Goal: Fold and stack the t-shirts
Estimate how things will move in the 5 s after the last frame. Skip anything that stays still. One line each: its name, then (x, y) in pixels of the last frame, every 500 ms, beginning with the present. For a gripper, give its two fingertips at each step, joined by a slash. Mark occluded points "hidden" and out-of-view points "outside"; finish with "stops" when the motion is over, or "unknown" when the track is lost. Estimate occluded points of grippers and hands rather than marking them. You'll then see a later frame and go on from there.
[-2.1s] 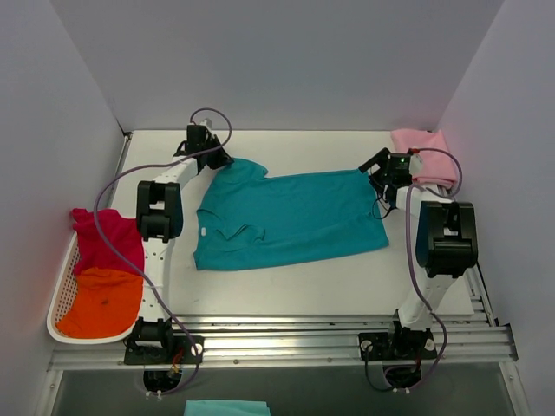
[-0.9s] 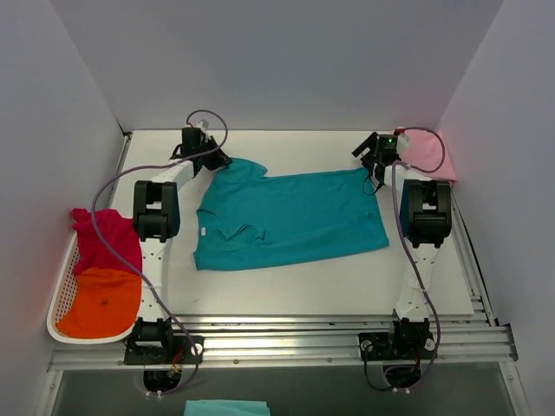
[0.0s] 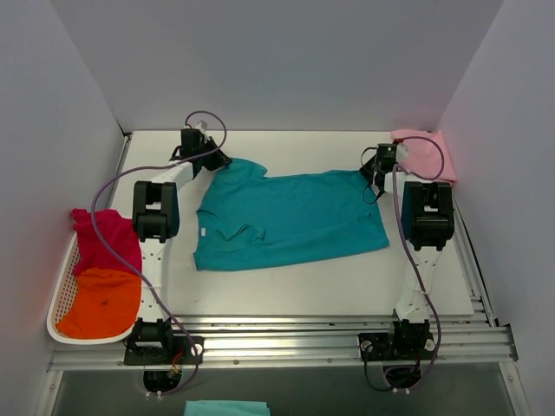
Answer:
teal t-shirt: (286, 217) (286, 217) (286, 216) (286, 217) (286, 225) (288, 232) (288, 233) (288, 233) (288, 234) (294, 243) (305, 259)
robot's left gripper: (230, 161)/(230, 161) (226, 159)/(226, 159) (221, 158)/(221, 158) (224, 169)/(224, 169) (216, 186)/(216, 186) (215, 231)/(220, 230) (192, 254)/(218, 241) (221, 215)/(221, 214) (234, 214)/(234, 214) (265, 245)/(265, 245) (235, 242)/(263, 234)
robot's right gripper: (361, 171)/(362, 172) (361, 171)/(362, 172) (362, 171)/(363, 172) (367, 169)/(368, 170) (369, 186)/(370, 186) (372, 204)/(385, 216) (377, 198)/(399, 219) (389, 194)/(392, 197) (389, 194)/(391, 197) stops

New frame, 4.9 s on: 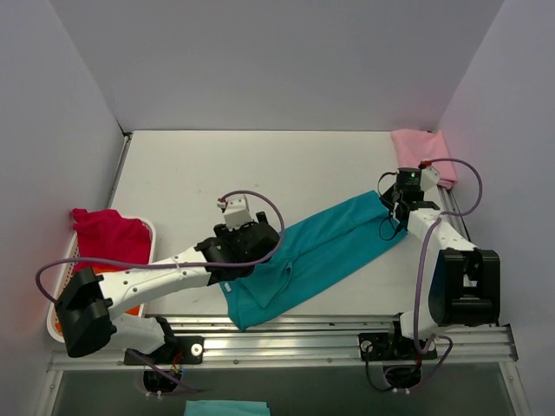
teal t-shirt: (305, 259) (305, 259) (305, 255) (286, 216) (264, 194) (264, 194) (264, 194) (264, 194) (262, 195) (248, 206) (242, 214)
robot's left gripper: (240, 241)/(266, 234) (221, 268)/(248, 259) (231, 252)/(231, 252) (224, 180)/(224, 180) (190, 138)/(214, 128) (242, 184)/(266, 174) (292, 239)/(315, 229) (305, 251)/(324, 237) (321, 243)/(321, 243) (266, 272)/(266, 272) (214, 282)/(229, 264)
robot's right gripper: (386, 197)/(388, 199) (385, 196)/(388, 199) (385, 197)/(388, 199) (376, 191)/(378, 194) (374, 184)/(377, 186) (375, 182)/(382, 190) (374, 172)/(393, 191) (376, 174)/(396, 194) (378, 178)/(397, 197) (358, 174)/(378, 190) (256, 159)/(277, 164)

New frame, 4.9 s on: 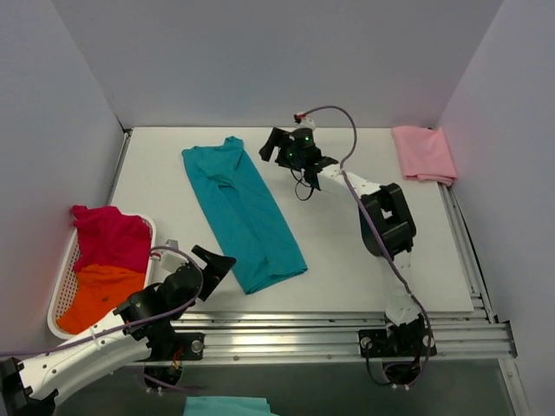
teal t-shirt: (242, 214) (242, 217) (240, 218) (247, 214) (265, 205) (274, 200) stops
robot's left gripper: (219, 280)/(234, 263) (203, 290)/(221, 272) (198, 291)/(216, 273) (194, 294)/(211, 277) (197, 291)/(218, 274) (201, 285)/(221, 269) (215, 265)/(239, 254) (230, 264)/(254, 254) (240, 263)/(258, 255) (246, 261)/(256, 256) (252, 263)/(252, 263)
robot's right gripper: (262, 155)/(283, 161) (244, 163)/(264, 167) (231, 173)/(239, 174) (252, 171)/(253, 171) (303, 163)/(304, 164) (286, 157)/(296, 163) (312, 179)/(336, 191) (312, 230)/(336, 242) (296, 255)/(313, 263) (299, 263)/(303, 264) (305, 263)/(307, 263)

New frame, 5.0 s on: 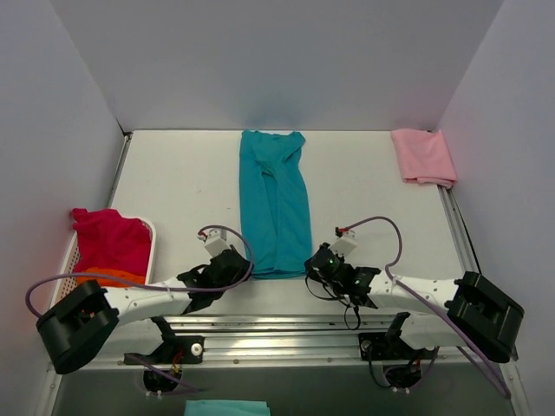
teal t-shirt: (275, 205) (270, 214) (268, 197) (266, 191) (266, 191) (266, 191) (267, 190) (268, 189) (272, 190) (275, 203) (273, 215)
robot's left gripper: (252, 264)/(252, 264) (240, 273)/(240, 273) (233, 230)/(233, 230) (231, 197)/(236, 194) (217, 152)/(236, 138) (217, 244)/(238, 230) (232, 242)/(250, 227) (236, 235)/(253, 221) (241, 234)/(242, 234) (238, 245)/(238, 245) (233, 237)/(233, 237)
robot's right gripper: (306, 263)/(307, 264) (308, 265)/(310, 266) (300, 217)/(302, 218) (289, 184)/(293, 186) (294, 137)/(322, 152) (321, 223)/(348, 236) (302, 225)/(327, 237) (286, 221)/(300, 227) (295, 230)/(296, 231) (298, 238)/(300, 239) (305, 230)/(306, 230)

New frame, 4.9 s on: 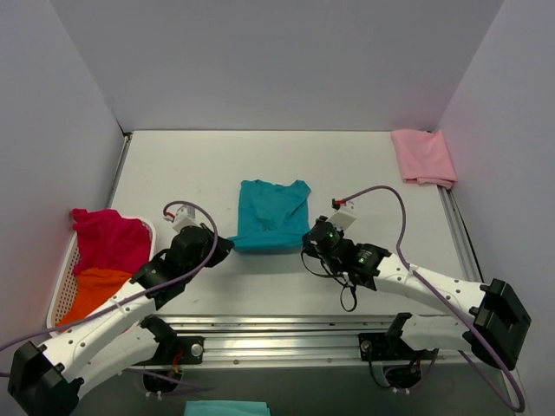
teal t-shirt: (272, 217) (274, 207) (275, 193) (276, 181) (276, 181) (272, 182) (275, 178) (341, 159) (436, 164) (437, 177) (438, 184)
robot's left gripper: (231, 242)/(231, 242) (239, 214)/(239, 214) (235, 156)/(255, 143) (210, 158)/(231, 145) (211, 179)/(232, 166) (214, 182)/(235, 170) (214, 180)/(234, 168) (216, 184)/(235, 172) (220, 182)/(238, 170) (230, 183)/(249, 173) (238, 182)/(257, 172)
robot's right gripper: (305, 237)/(307, 237) (305, 220)/(307, 220) (293, 151)/(316, 164) (307, 161)/(333, 174) (305, 182)/(329, 195) (290, 173)/(304, 180) (293, 176)/(295, 177) (359, 145)/(360, 146) (466, 138)/(483, 162) (446, 168)/(462, 193) (428, 155)/(446, 180)

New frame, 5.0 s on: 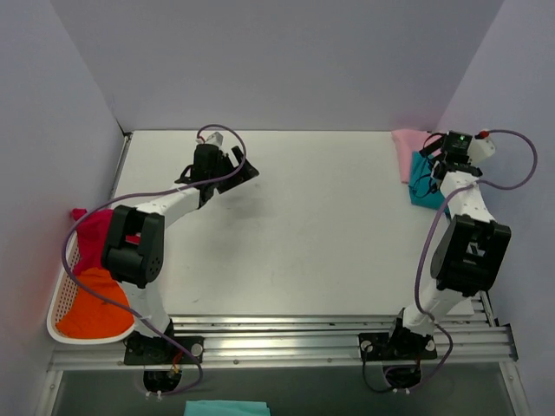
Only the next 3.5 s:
teal t-shirt: (438, 184) (439, 183) (440, 183) (441, 183) (439, 178) (421, 165) (407, 158) (407, 159)
robot's right gripper: (428, 155)/(446, 180) (415, 156)/(433, 178) (411, 169)/(429, 189) (420, 179)/(421, 180) (423, 168)/(424, 169) (408, 133)/(409, 134) (384, 126)/(402, 145) (361, 138)/(384, 156)

